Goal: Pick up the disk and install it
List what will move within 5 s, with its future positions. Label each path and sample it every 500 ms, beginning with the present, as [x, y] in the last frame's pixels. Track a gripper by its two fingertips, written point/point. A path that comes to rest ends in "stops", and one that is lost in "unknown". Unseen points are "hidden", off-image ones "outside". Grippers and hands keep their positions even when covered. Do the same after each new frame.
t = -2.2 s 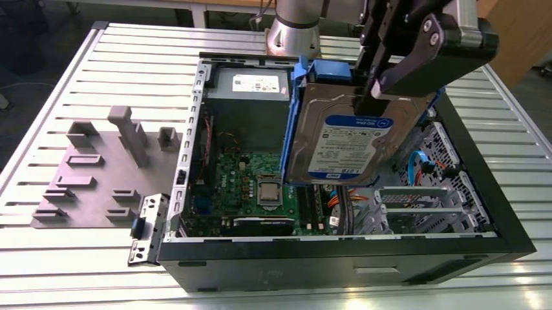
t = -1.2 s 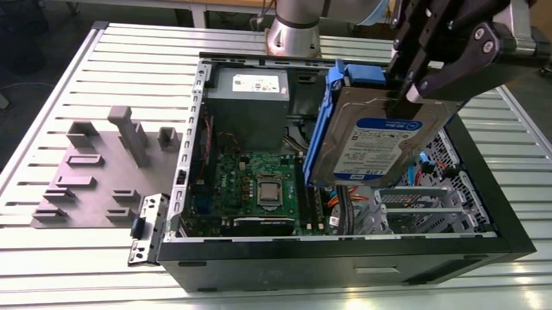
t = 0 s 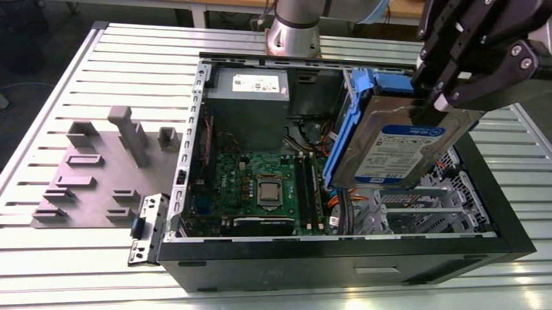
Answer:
hard disk in blue caddy: [401, 138] [410, 140] [417, 142] [421, 144] [424, 145] [428, 147] [431, 149] [434, 150] [437, 151] [440, 152] [444, 154]
black robot gripper: [425, 125]/[420, 111] [435, 127]/[430, 113] [443, 129]/[437, 115] [446, 131]/[440, 118] [450, 133]/[444, 120] [453, 136]/[447, 122] [456, 138]/[450, 124] [460, 139]/[454, 125] [464, 140]/[458, 126] [469, 141]/[463, 128] [474, 143]/[467, 129]

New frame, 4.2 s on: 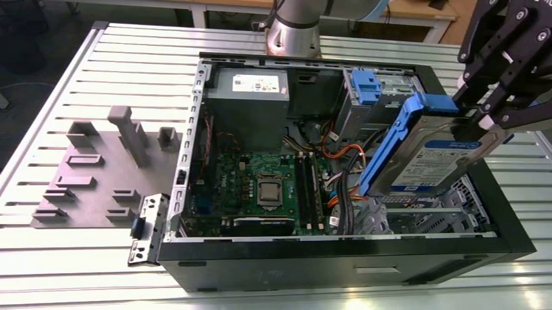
hard disk in blue caddy: [438, 152] [442, 153] [446, 155] [450, 156] [454, 158] [456, 159] [457, 159] stops
black robot gripper: [466, 140]/[460, 127] [471, 142]/[464, 128] [476, 143]/[469, 130] [480, 145]/[474, 131] [485, 147]/[479, 133] [488, 148]/[481, 134] [488, 149]/[481, 135] stops

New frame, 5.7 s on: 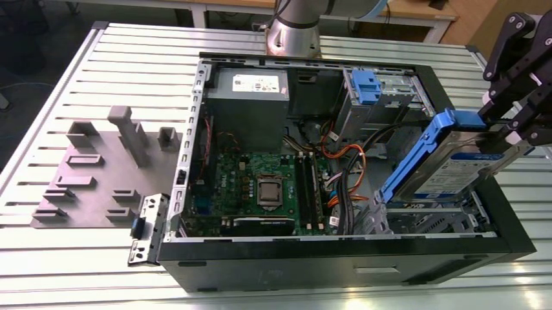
hard disk in blue caddy: [459, 163] [458, 163] [458, 164] [457, 164] [455, 167] [452, 170] [447, 174] [443, 178] [439, 181] [435, 184] [430, 188]
black robot gripper: [489, 152]/[482, 139] [488, 154]/[482, 140] [488, 155]/[481, 141] [486, 156]/[480, 142] [483, 158]/[477, 145] [479, 162]/[472, 148] [473, 166]/[467, 152] [468, 171]/[462, 157] [462, 175]/[456, 162] [457, 179]/[451, 166] [452, 183]/[446, 170]

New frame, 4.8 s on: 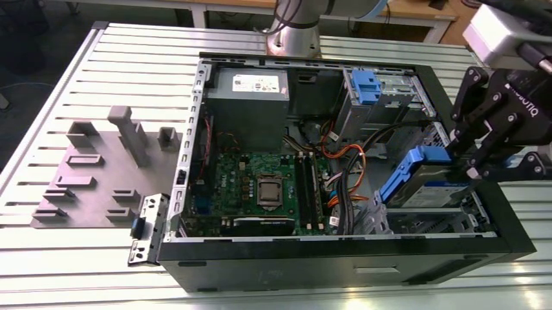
hard disk in blue caddy: [432, 187] [428, 190] [424, 193] [420, 197] [417, 199] [413, 203] [406, 210] stops
black robot gripper: [454, 182]/[448, 169] [449, 186]/[444, 173] [445, 190]/[440, 177] [441, 194]/[436, 181] [438, 197]/[433, 184] [437, 200]/[431, 182] [440, 203]/[429, 172] stops

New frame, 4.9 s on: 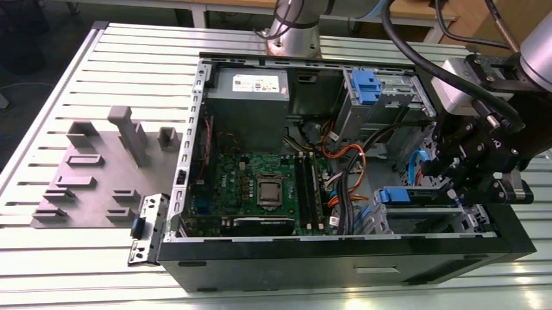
black robot gripper: [441, 204]/[429, 170] [441, 204]/[429, 170] [441, 204]/[429, 170] [441, 204]/[429, 170] [442, 202]/[430, 169] [445, 199]/[432, 166] [445, 195]/[432, 163] [445, 191]/[432, 160] [443, 188]/[431, 157] [442, 184]/[430, 154] [441, 181]/[429, 152]

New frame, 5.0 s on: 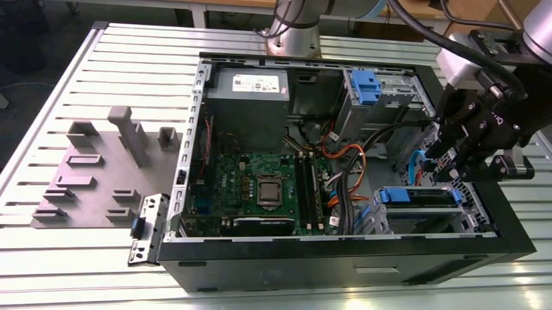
black robot gripper: [441, 181]/[429, 152] [439, 182]/[427, 154] [438, 184]/[426, 156] [436, 183]/[426, 159] [432, 179]/[427, 166] [430, 177]/[428, 170] [430, 177]/[428, 171] [430, 182]/[428, 176] [430, 185]/[427, 179] [429, 188]/[427, 182] [429, 190]/[426, 184]

